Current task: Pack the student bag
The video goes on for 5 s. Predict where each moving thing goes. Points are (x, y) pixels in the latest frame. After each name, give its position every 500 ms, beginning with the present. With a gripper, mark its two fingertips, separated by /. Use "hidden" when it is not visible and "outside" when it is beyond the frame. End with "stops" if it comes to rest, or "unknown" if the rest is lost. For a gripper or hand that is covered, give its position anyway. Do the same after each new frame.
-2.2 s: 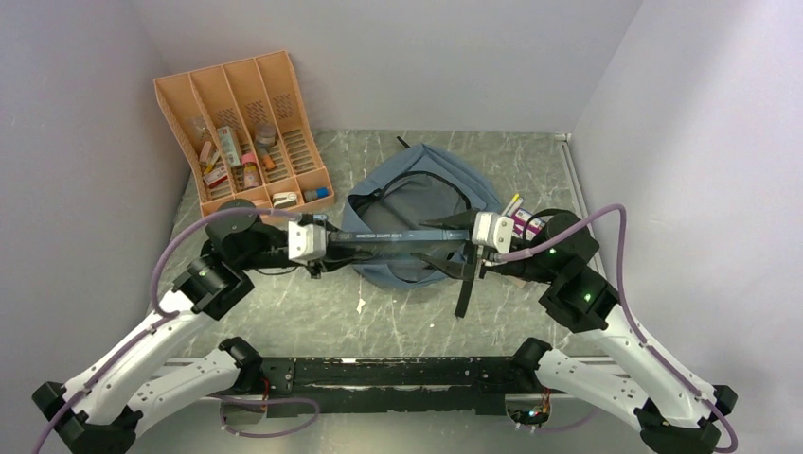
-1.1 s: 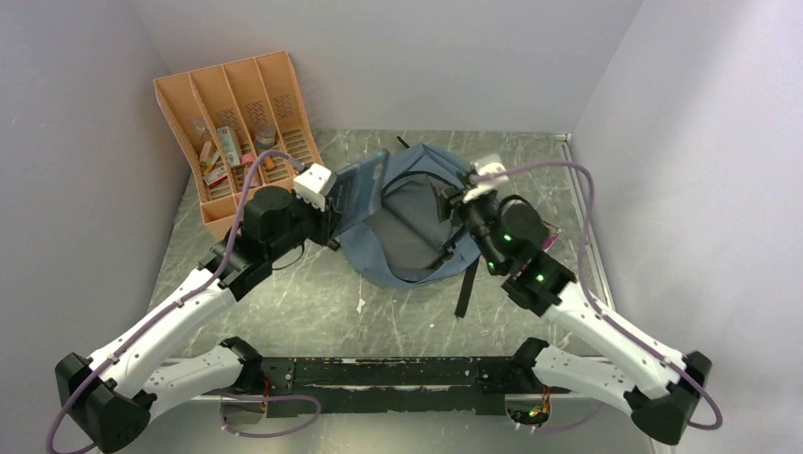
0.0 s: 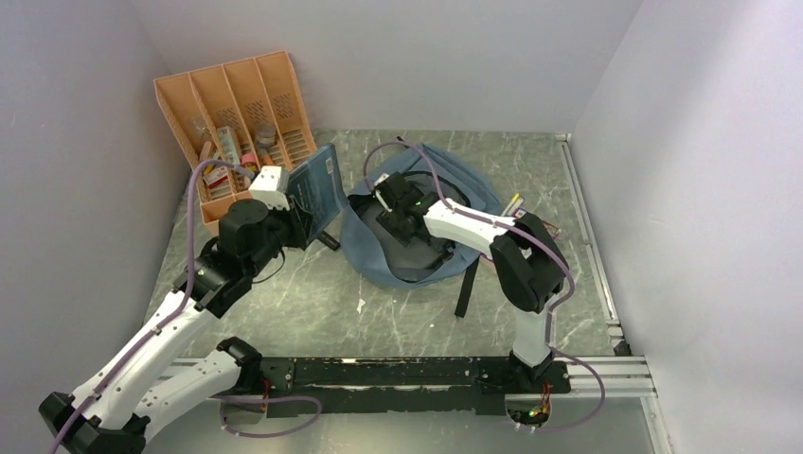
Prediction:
dark blue book: (315, 194) (313, 197) (311, 197) (328, 199) (345, 209) (365, 213) (380, 207) (391, 195) (402, 186) (405, 187) (405, 193)
blue backpack: (419, 217) (419, 217) (414, 213) (405, 211) stops
robot's left gripper: (308, 213)/(312, 213) (305, 216)/(309, 216) (304, 215)/(309, 214) (318, 217)/(323, 216) (342, 222)/(345, 220) (361, 229)/(363, 226) (379, 217)/(381, 214) (396, 204)/(398, 200) (411, 191)/(413, 189) (413, 195)/(420, 186) (401, 210)/(419, 191)
robot's right gripper: (408, 234)/(427, 214) (414, 228)/(425, 211) (416, 209)/(416, 209) (412, 183)/(412, 183) (413, 183)/(414, 183) (412, 185)/(412, 184) (411, 185)/(412, 185) (410, 186)/(410, 186) (409, 188)/(410, 188) stops

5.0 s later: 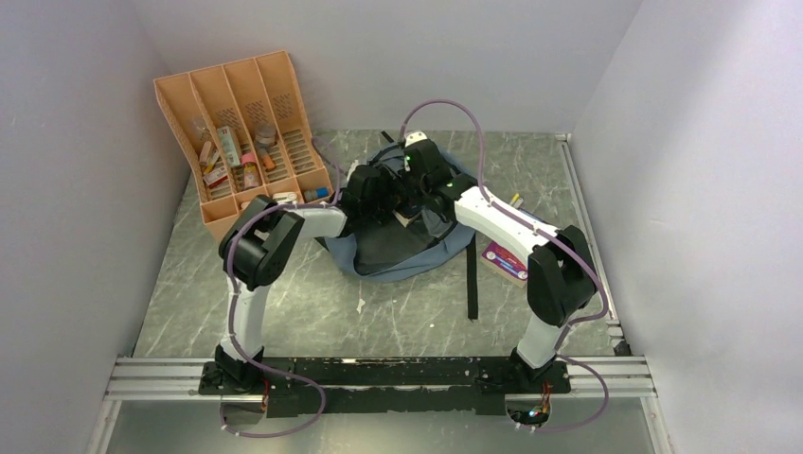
robot's left gripper: (401, 210)/(418, 191) (389, 215)/(409, 194) (370, 232)/(390, 216) (343, 224)/(368, 214) (351, 206)/(377, 208) (358, 203)/(383, 209) (363, 205)/(387, 212) (369, 208)/(390, 215) (402, 216)/(422, 225) (455, 223)/(473, 231) (486, 233)/(504, 242)
robot's right gripper: (413, 192)/(414, 192) (414, 195)/(414, 195) (415, 199)/(415, 199) (398, 219)/(408, 214) (418, 200)/(438, 195) (505, 202)/(526, 215) (543, 239)/(559, 262) (530, 244)/(543, 265) (532, 252)/(535, 256) (529, 255)/(529, 255) (532, 267)/(532, 268)

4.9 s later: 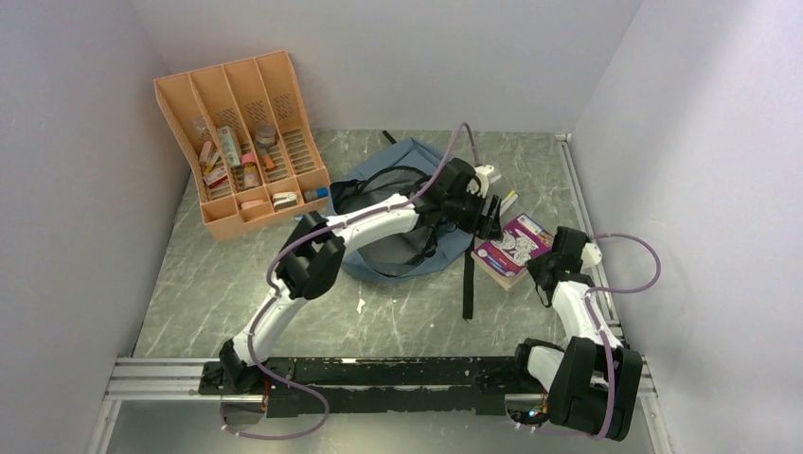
magenta paperback book: (514, 250) (516, 251) (517, 245) (517, 242) (515, 240) (513, 240) (513, 239) (513, 235) (514, 232) stops
yellow-capped marker: (502, 206) (502, 206) (502, 206) (500, 205) (494, 202) (488, 199) stops
robot's left gripper: (485, 231)/(503, 240) (482, 245)/(501, 254) (484, 244)/(505, 253) (487, 248)/(507, 255) (489, 257)/(507, 260) (488, 260)/(507, 258) (484, 254)/(506, 251) (479, 251)/(503, 246) (479, 251)/(504, 245) (493, 252)/(510, 248) (500, 253)/(505, 252)
robot's right gripper: (531, 266)/(532, 267) (533, 270)/(534, 271) (533, 263)/(533, 264) (533, 260)/(533, 261) (535, 251)/(535, 252) (524, 246)/(536, 262) (529, 252)/(531, 256) (531, 255)/(532, 256) (531, 255)/(531, 256) (531, 255)/(531, 256) (533, 243)/(540, 264)

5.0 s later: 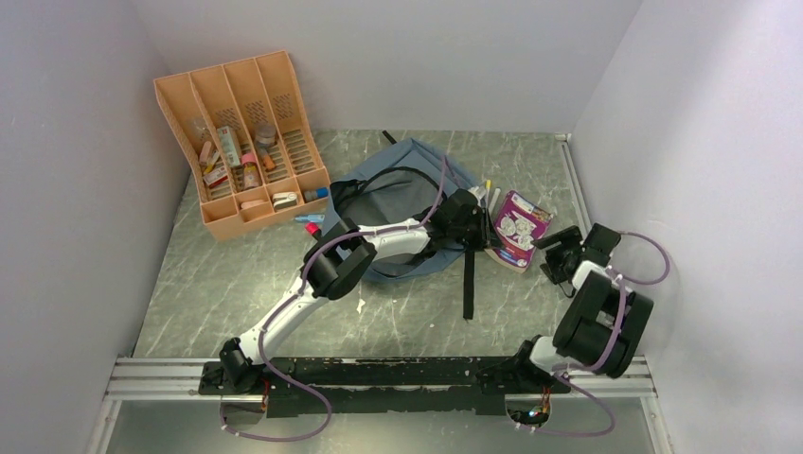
magenta paperback book: (519, 231) (504, 211) (461, 160) (440, 191) (420, 223) (403, 249) (402, 242) (390, 236) (389, 231) stops
robot's left gripper: (500, 252)/(505, 251) (490, 228)/(496, 230) (435, 182)/(442, 186) (361, 211)/(367, 218) (358, 239)/(361, 247) (363, 252)/(364, 261) (362, 244)/(364, 254) (350, 210)/(365, 250) (358, 208)/(372, 248) (378, 229)/(380, 239) (377, 226)/(380, 241)
robot's right gripper: (534, 244)/(542, 266) (525, 252)/(540, 276) (511, 195)/(530, 211) (443, 161)/(458, 155) (414, 206)/(418, 175) (416, 244)/(413, 218) (408, 238)/(406, 229) (403, 230)/(400, 221) (409, 222)/(407, 210) stops

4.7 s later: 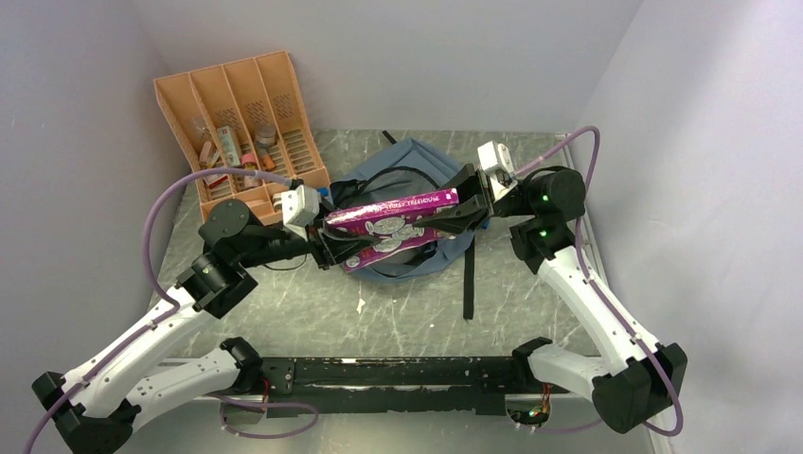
magenta paperback book: (393, 228) (393, 228) (393, 228) (394, 230) (378, 224) (347, 207) (305, 194) (295, 191) (294, 190) (292, 190) (316, 203)
robot's left gripper: (378, 229)/(380, 239) (376, 227)/(379, 240) (378, 228)/(380, 239) (378, 231)/(380, 240) (365, 223)/(370, 230) (327, 212)/(335, 215) (285, 211)/(295, 211) (282, 208)/(292, 208) (281, 208)/(291, 208) (280, 208)/(289, 208) (305, 216)/(313, 215)
robot's right gripper: (413, 218)/(411, 206) (414, 219)/(412, 207) (415, 218)/(414, 206) (415, 218)/(414, 190) (420, 188)/(432, 159) (428, 151)/(449, 140) (376, 212)/(397, 190) (380, 236)/(396, 210) (399, 226)/(407, 213) (402, 211)/(403, 211) (410, 194)/(410, 194)

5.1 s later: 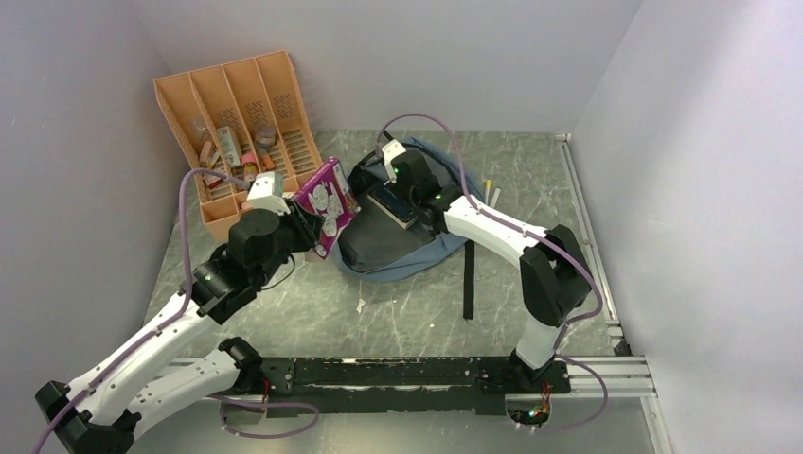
magenta paperback book: (325, 208) (361, 221) (375, 208) (392, 193) (405, 184) (406, 189) (404, 193) stops
robot's left gripper: (314, 217)/(322, 216) (349, 228)/(355, 224) (367, 213)/(371, 207) (395, 192)/(398, 188) (407, 181)/(410, 177) (403, 186)/(413, 176) (392, 197)/(413, 181) (381, 198)/(405, 183) (356, 216)/(383, 204) (292, 213)/(326, 206) (290, 232)/(316, 227)

